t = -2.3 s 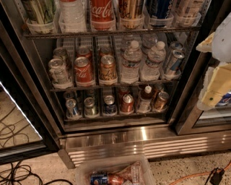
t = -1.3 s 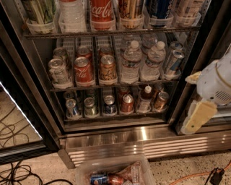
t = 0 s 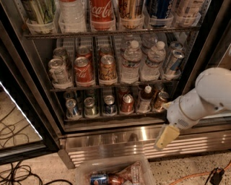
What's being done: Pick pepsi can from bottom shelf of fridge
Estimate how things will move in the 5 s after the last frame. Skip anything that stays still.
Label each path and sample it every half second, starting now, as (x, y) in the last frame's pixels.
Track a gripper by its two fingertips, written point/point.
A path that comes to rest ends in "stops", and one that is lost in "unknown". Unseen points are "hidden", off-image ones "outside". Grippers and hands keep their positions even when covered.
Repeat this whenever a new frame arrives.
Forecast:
robot gripper: (156, 148)/(163, 105) (142, 157)/(155, 118) (128, 158)/(148, 123) (126, 154)/(148, 119) (119, 150)/(142, 119) (109, 148)/(134, 120) (101, 148)/(129, 122) (98, 148)/(128, 122) (97, 147)/(127, 121) (94, 142)/(124, 117) (91, 136)/(122, 114)

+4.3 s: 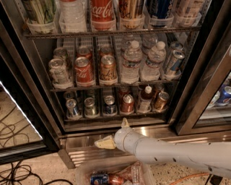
robot gripper: (95, 143)/(125, 118) (92, 138)/(123, 115) (91, 132)/(122, 111) (90, 128)/(121, 109) (89, 127)/(121, 110) (88, 126)/(120, 110) (88, 122)/(119, 108) (91, 119)/(118, 107) (95, 116)/(119, 106) (98, 112)/(120, 105) (99, 110)/(119, 104)

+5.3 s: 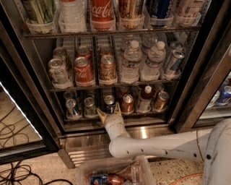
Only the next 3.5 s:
blue Pepsi can: (110, 105) (109, 105) (108, 104) (107, 103) (104, 100) (102, 103) (101, 110) (105, 116)
robot gripper: (97, 109)/(118, 103) (100, 107)/(116, 102) (100, 106)/(116, 101) (99, 105)/(115, 100) (96, 102)/(113, 97) (93, 107)/(110, 99) (93, 115)/(109, 106) (96, 120)/(113, 110)

